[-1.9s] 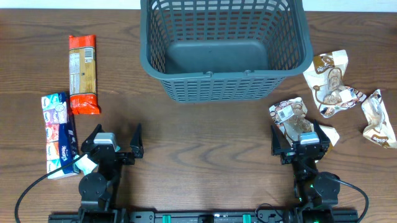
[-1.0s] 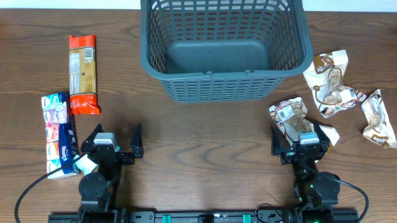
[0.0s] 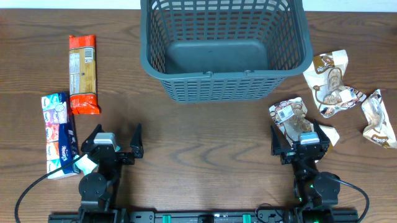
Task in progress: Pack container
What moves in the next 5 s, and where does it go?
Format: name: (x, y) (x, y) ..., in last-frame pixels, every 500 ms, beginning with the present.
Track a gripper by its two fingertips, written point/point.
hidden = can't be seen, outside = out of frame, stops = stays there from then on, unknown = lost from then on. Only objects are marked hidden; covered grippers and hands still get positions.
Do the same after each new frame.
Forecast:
robot's right gripper: (275, 127)/(309, 122) (284, 127)/(321, 122) (302, 158)/(344, 156) (314, 137)/(359, 126) (315, 111)/(351, 96) (314, 117)/(343, 101) (304, 117)/(328, 103) (303, 124)/(326, 109) (297, 133)/(318, 119) (290, 135)/(306, 125) (295, 126)/(296, 125)

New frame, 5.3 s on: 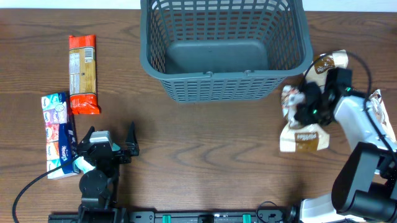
beige and brown snack pouch: (301, 121) (343, 65) (334, 15) (259, 26) (235, 51) (236, 57) (231, 58) stops
robot's right gripper: (301, 116)/(302, 116) (361, 55)/(363, 55) outside (243, 6)/(245, 1) (235, 57)/(236, 56) (238, 71)/(239, 62) (234, 80)/(242, 57) outside (368, 32)/outside (334, 71)/(362, 68) (322, 79)/(347, 76)

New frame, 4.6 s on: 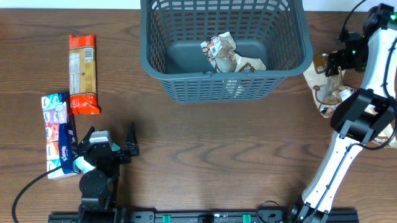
beige and brown snack pouch: (332, 84) (332, 84) (330, 84) (330, 83) (349, 32) (268, 15) (228, 38) (201, 64) stops
robot's right gripper: (331, 74)/(359, 71) (321, 79)/(346, 77) (319, 82)/(338, 81) (325, 81)/(327, 81) (355, 12)/(357, 12) outside (219, 34)/(219, 34) (209, 62)/(215, 38) outside outside (384, 73)/outside

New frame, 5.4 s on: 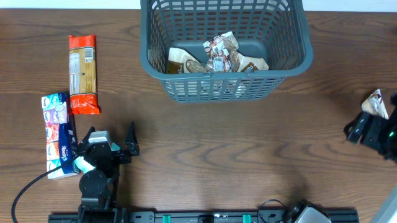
beige and brown snack pouch: (379, 120) (379, 120) (379, 120) (379, 120) (378, 118) (371, 109) (347, 78) (323, 47) (294, 33) (258, 47) (250, 52)
robot's right gripper: (351, 129)/(387, 145) (350, 128)/(388, 139) (362, 122)/outside (363, 113)/(396, 111) (357, 119)/(384, 118) (369, 115)/(376, 115) (364, 108)/(364, 108) (368, 13)/(368, 13) (255, 30)/(255, 30) (242, 50)/(242, 50) (246, 54)/(251, 38)

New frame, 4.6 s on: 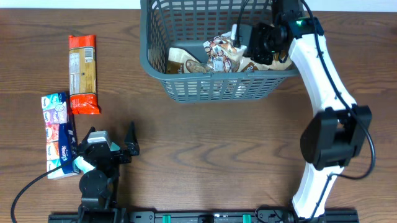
beige and brown snack pouch: (251, 50) (249, 53) (248, 56) stops
robot's left gripper: (95, 126)/(129, 124) (95, 126)/(129, 124) (94, 133)/(127, 129) (65, 103)/(107, 97) (50, 102)/(93, 94) (43, 78)/(79, 68) (47, 54)/(80, 49) (67, 73)/(95, 69) (73, 77)/(100, 74) (85, 74)/(89, 74) (85, 78)/(87, 78)
robot's right gripper: (245, 53)/(246, 48) (245, 46)/(253, 23) outside (346, 45)/(378, 54) (319, 78)/(345, 88) (313, 75)/(339, 84) (314, 71)/(340, 79) (315, 68)/(341, 76) stops

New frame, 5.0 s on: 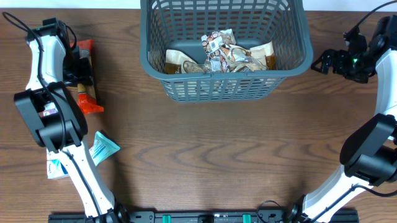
orange spaghetti packet: (86, 77) (75, 31) hidden hidden (218, 42) (211, 56) stops
robot's left gripper: (85, 78)/(87, 78) (62, 20)/(64, 20) outside outside (209, 36)/(209, 38) (203, 32)/(212, 56) outside/(184, 18) outside/(44, 59) outside/(39, 108) (35, 136)/(69, 124) (30, 135)/(63, 123)

